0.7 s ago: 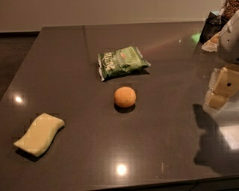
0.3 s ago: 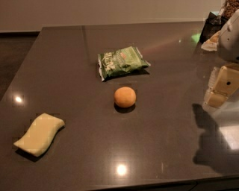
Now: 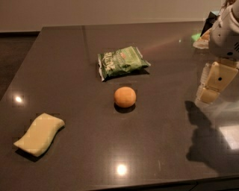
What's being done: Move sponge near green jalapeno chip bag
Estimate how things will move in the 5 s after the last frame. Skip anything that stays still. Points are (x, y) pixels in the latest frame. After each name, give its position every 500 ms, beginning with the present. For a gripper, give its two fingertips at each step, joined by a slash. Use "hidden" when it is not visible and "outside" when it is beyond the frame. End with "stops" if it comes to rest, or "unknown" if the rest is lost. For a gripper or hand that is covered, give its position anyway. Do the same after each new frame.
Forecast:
yellow sponge: (40, 135) (40, 135) (40, 135) (40, 135) (40, 135) (40, 135) (40, 135) (40, 135) (38, 137) (37, 139) (50, 118)
robot gripper with beige fingers: (201, 106)/(203, 82) (171, 95)/(173, 73) (141, 89)/(142, 68) (119, 97)/(118, 76) (101, 109)/(98, 88) (85, 121)/(80, 100) (75, 132)/(66, 109) (69, 143)/(55, 117) (62, 143)/(50, 125) (57, 137)/(50, 128) (68, 117)/(62, 109)

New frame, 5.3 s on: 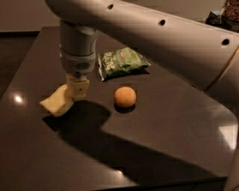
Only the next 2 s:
yellow sponge: (62, 99) (82, 80) (92, 72) (98, 69) (103, 66)
robot gripper with beige fingers: (78, 100)/(73, 92) (96, 83)/(92, 75) (106, 75)/(102, 68) (110, 73)/(107, 65) (115, 71)/(113, 63)

